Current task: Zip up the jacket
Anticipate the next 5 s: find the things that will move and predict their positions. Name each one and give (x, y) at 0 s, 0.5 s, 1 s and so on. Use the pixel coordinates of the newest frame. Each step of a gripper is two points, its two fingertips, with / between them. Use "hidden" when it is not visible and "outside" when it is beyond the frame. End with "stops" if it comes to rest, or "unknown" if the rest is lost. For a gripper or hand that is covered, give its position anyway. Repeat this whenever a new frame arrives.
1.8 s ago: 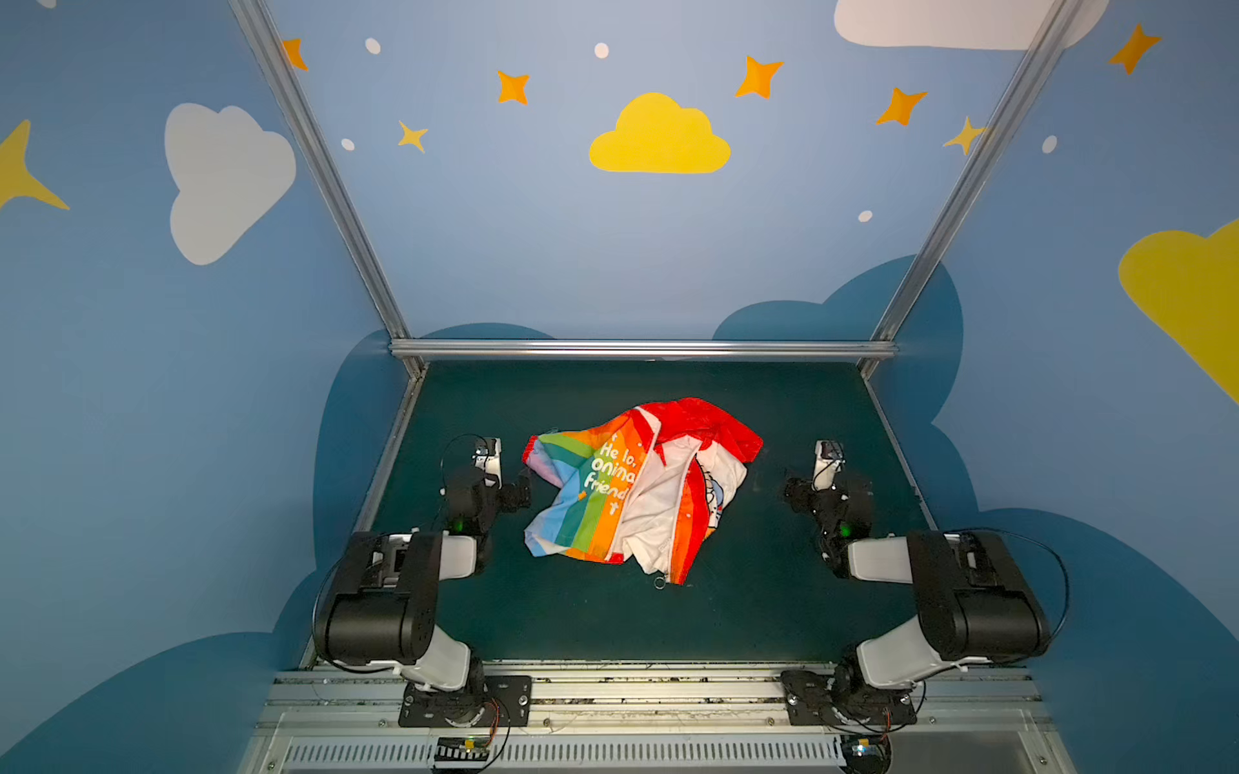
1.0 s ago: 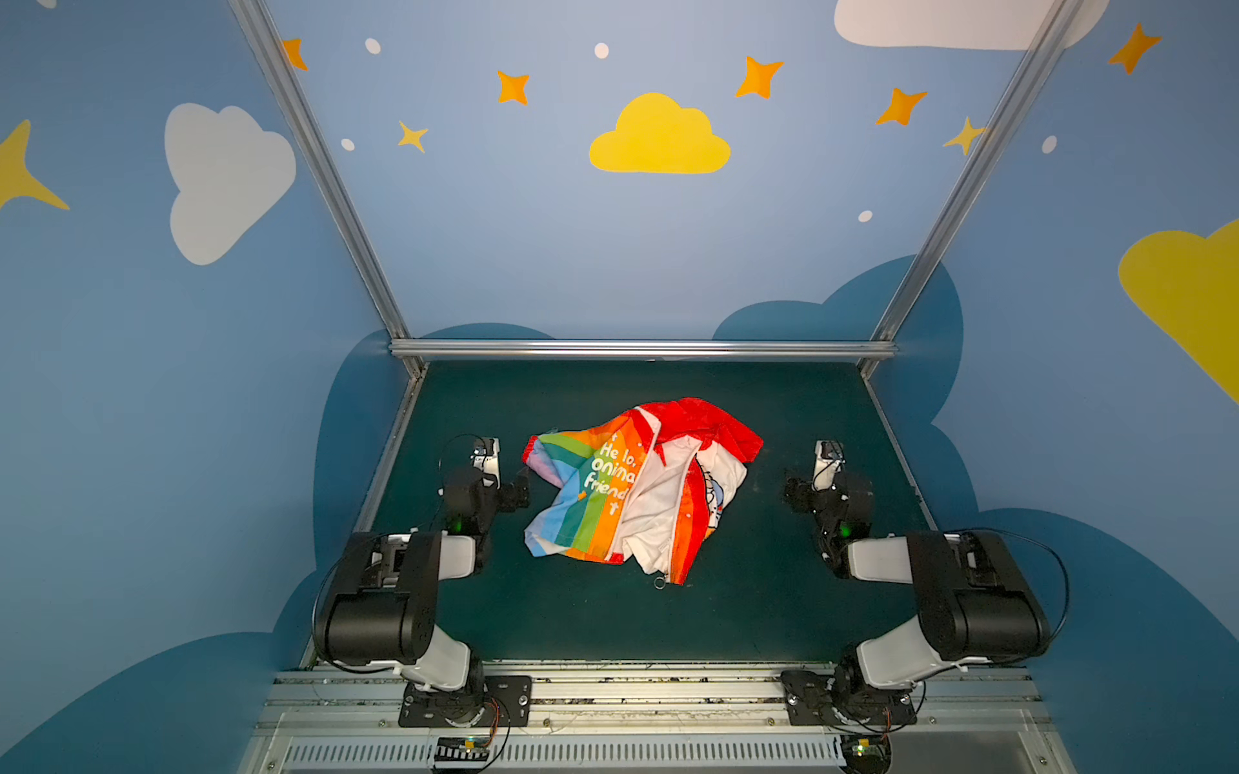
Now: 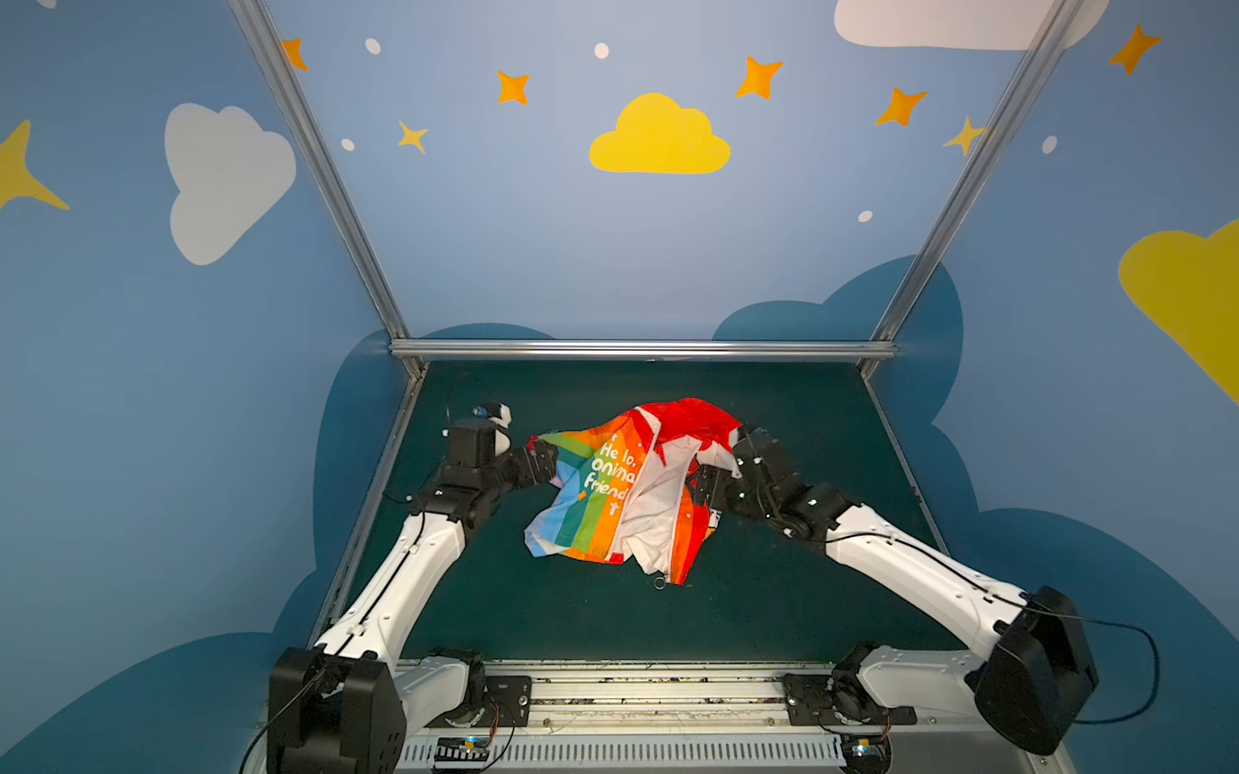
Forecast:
left gripper: (517, 457)/(558, 459) (552, 511)/(579, 528) (572, 522)/(592, 541) (591, 530)/(596, 536) (594, 517)/(598, 521) stops
right gripper: (685, 484)/(718, 466) (643, 513)/(675, 492) (635, 522)/(666, 501) (629, 522)/(660, 501) (618, 526)/(643, 509) (615, 525)/(626, 516) (617, 525)/(619, 521) (611, 519)/(613, 515) stops

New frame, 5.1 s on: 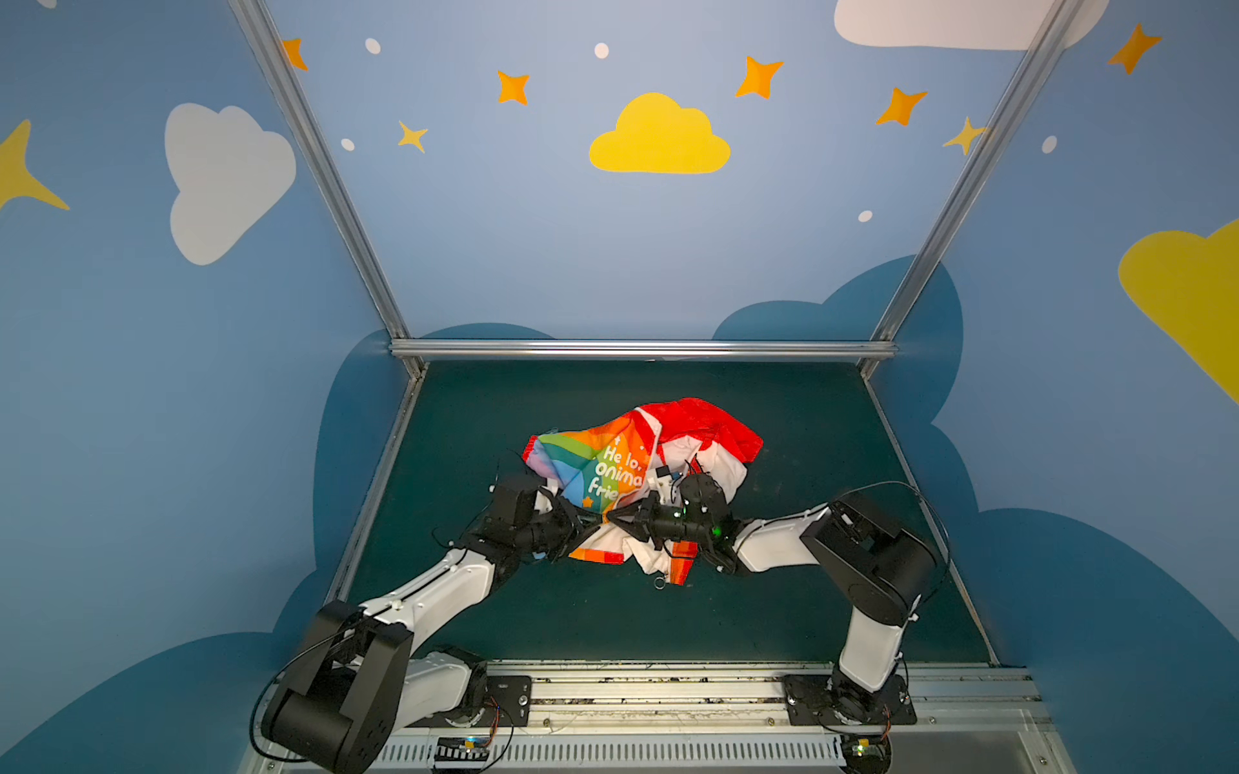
left gripper: (598, 519)/(602, 522) (602, 515)/(606, 518) (601, 514)/(604, 518) (596, 521)/(600, 525) (598, 524)/(602, 528) (602, 519)/(606, 523) (601, 520)/(604, 524) (605, 513)/(609, 516) (611, 461)/(615, 464) (597, 446)/(600, 450) (582, 447)/(586, 451)
right gripper: (606, 517)/(608, 513) (606, 519)/(608, 515) (603, 522)/(606, 518) (602, 521)/(609, 515) (630, 536)/(647, 523) (666, 573)/(681, 564) (671, 573)/(680, 569) (678, 566)/(683, 565) (661, 490)/(665, 486) (650, 458)/(654, 454) (620, 469)/(622, 465)

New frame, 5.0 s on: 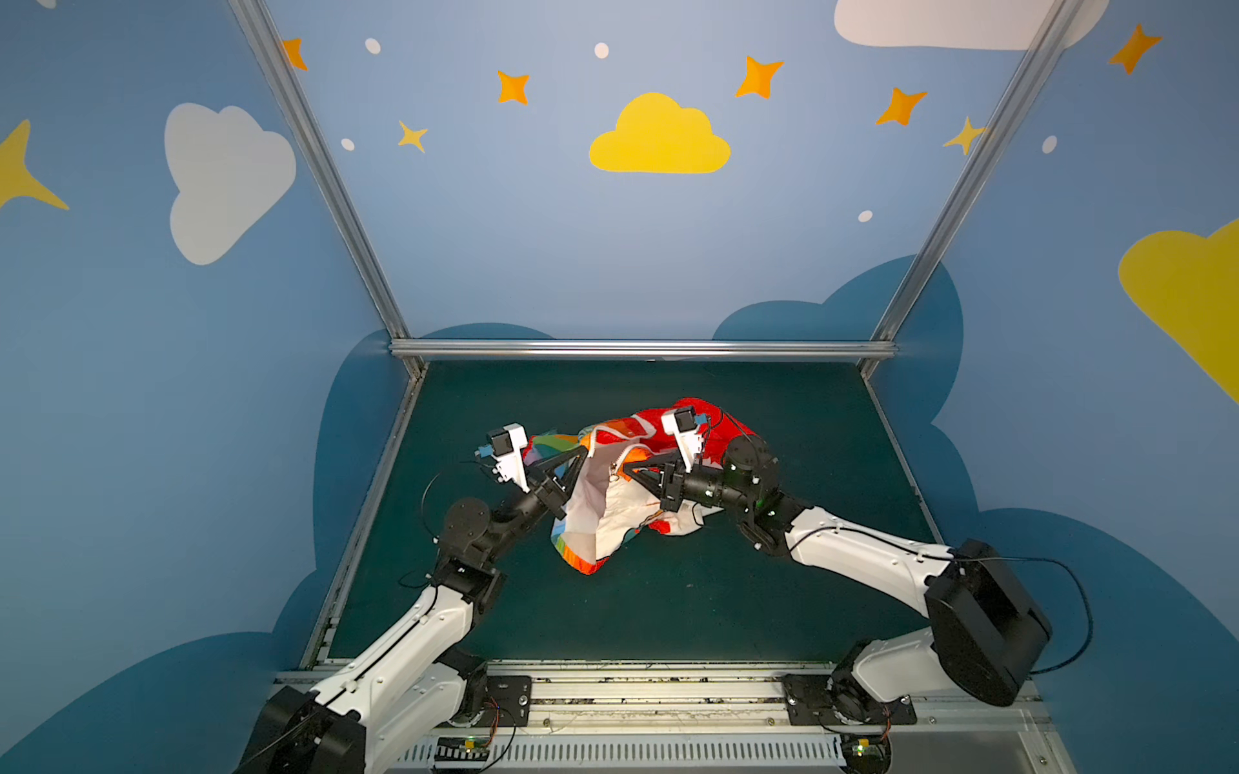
left gripper: (583, 447)/(587, 451) (577, 449)/(581, 453) (575, 453)/(579, 457) (572, 454)/(576, 458) (568, 455)/(572, 459) stops
right gripper: (621, 468)/(623, 464) (604, 476)/(606, 472) (598, 470)/(600, 466) (593, 469)/(595, 465) (589, 468)/(591, 464) stops

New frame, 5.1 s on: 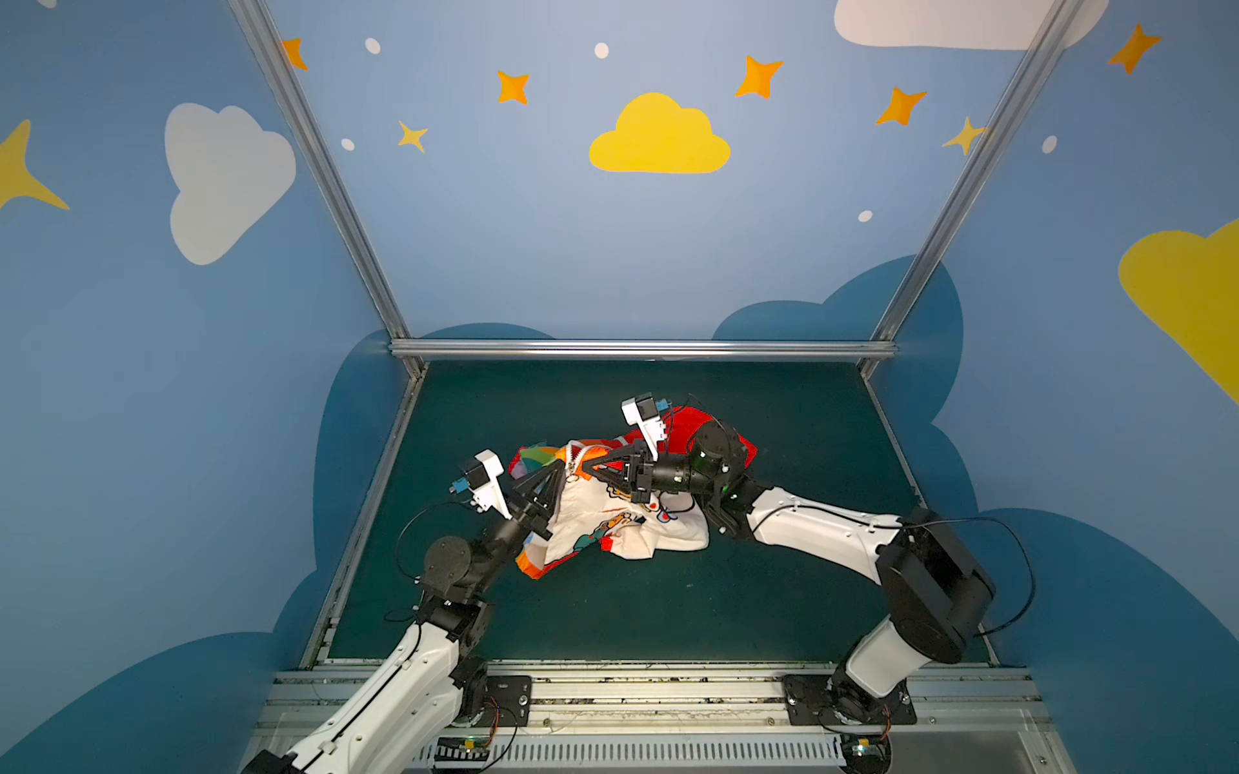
left gripper: (561, 461)/(565, 464) (561, 464)/(565, 468) (565, 466)/(569, 470) (576, 467)/(580, 471) (594, 462)/(598, 466) stops
right gripper: (581, 466)/(583, 462) (581, 463)/(583, 459) (585, 462)/(587, 459) (595, 462)/(596, 458) (609, 459)/(611, 454) (621, 465)/(627, 454) (633, 486)/(648, 466) (614, 484)/(647, 472) (596, 457)/(621, 441) (600, 464)/(610, 461) (602, 472)/(611, 467)

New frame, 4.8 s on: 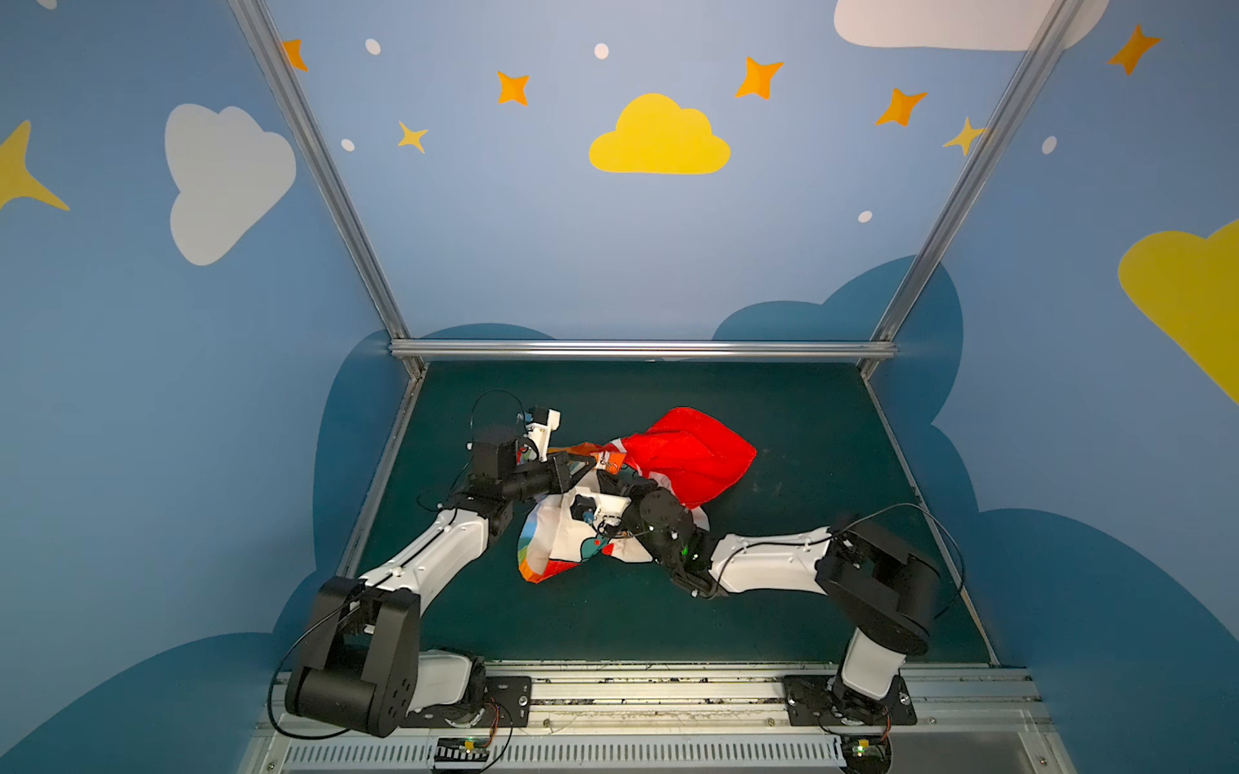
rainbow and red hooded jacket: (631, 491) (631, 491) (631, 491) (631, 491) (631, 491) (631, 492) (631, 493) (635, 448) (649, 432) (668, 450) (666, 456)
left gripper: (592, 459)/(596, 462) (592, 459)/(596, 462) (592, 459)/(596, 462) (592, 459)/(596, 462) (591, 460)/(595, 464) (591, 464)/(594, 467) (591, 470)/(594, 474) (594, 419)/(598, 423) (586, 435)/(590, 439) (568, 510)/(572, 514) (550, 516)/(558, 520)
right gripper: (598, 472)/(606, 468) (607, 472)/(618, 465) (603, 474)/(613, 466) (600, 471)/(608, 466) (601, 469)/(607, 465) (603, 466)/(607, 462) (612, 458)/(616, 454) (646, 383)/(650, 379) (681, 398)/(685, 394) (704, 488)/(708, 484) (716, 481)/(724, 476)

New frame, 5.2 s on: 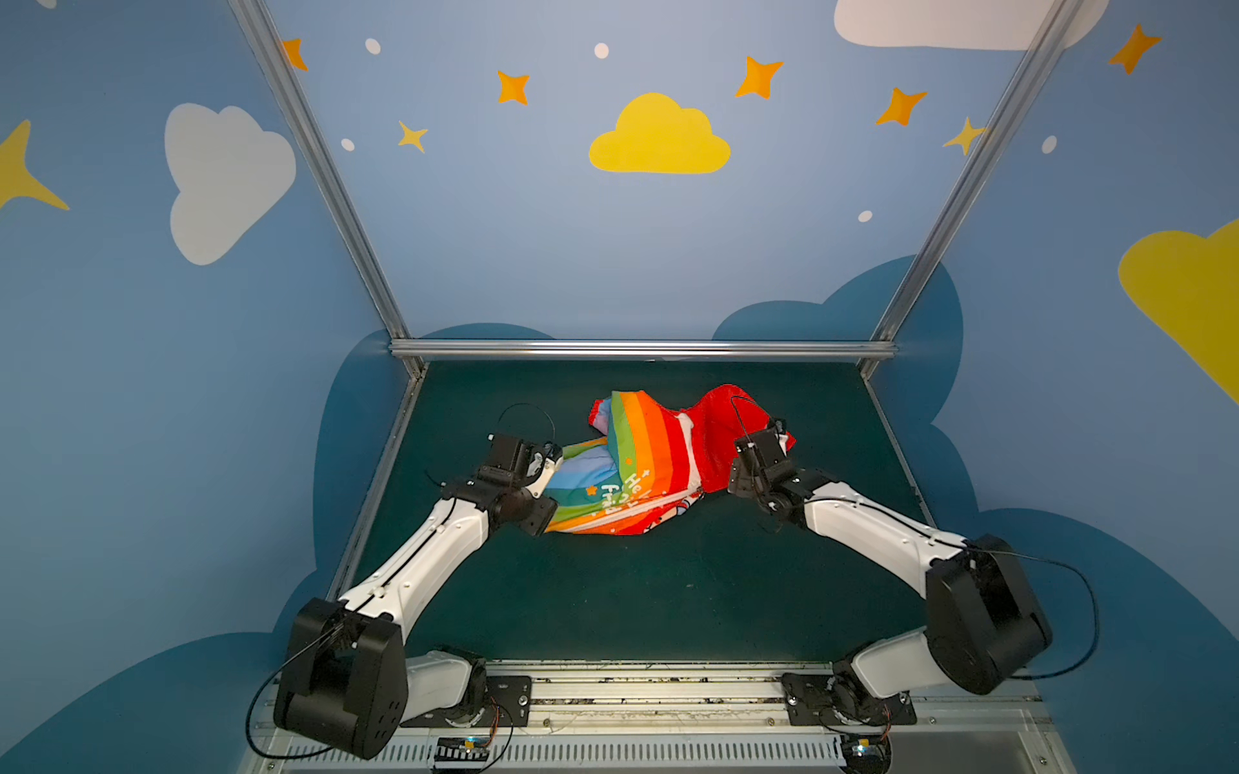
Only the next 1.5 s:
left gripper: (536, 515)/(554, 522) (493, 488)/(534, 491) (472, 479)/(514, 477) (480, 484)/(523, 484)
right gripper: (730, 478)/(747, 470) (770, 482)/(811, 477) (785, 493)/(827, 494) (788, 484)/(831, 486)

